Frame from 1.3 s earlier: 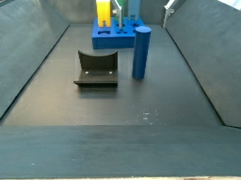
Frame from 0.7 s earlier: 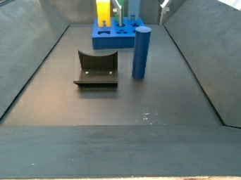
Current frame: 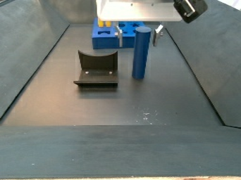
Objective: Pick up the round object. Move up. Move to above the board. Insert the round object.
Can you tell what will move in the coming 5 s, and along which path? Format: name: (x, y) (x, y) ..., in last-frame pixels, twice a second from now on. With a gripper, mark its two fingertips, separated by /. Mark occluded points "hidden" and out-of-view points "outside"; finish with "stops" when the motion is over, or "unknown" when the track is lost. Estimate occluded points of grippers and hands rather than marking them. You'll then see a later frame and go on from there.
dark blue cylinder: (141, 53) (139, 53) (138, 52) (138, 49) (140, 35) (145, 22) (142, 15) (139, 8) (137, 0) hidden hidden
gripper: (123, 45)/(152, 45) (132, 46)/(145, 45) (132, 45)/(145, 45) (132, 40)/(145, 40) (134, 25)/(148, 26) (138, 5)/(154, 4) outside outside outside outside outside

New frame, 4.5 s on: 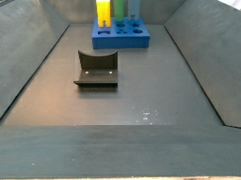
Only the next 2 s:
dark blue cylinder: hidden hidden (121, 5) (121, 7) (122, 11)

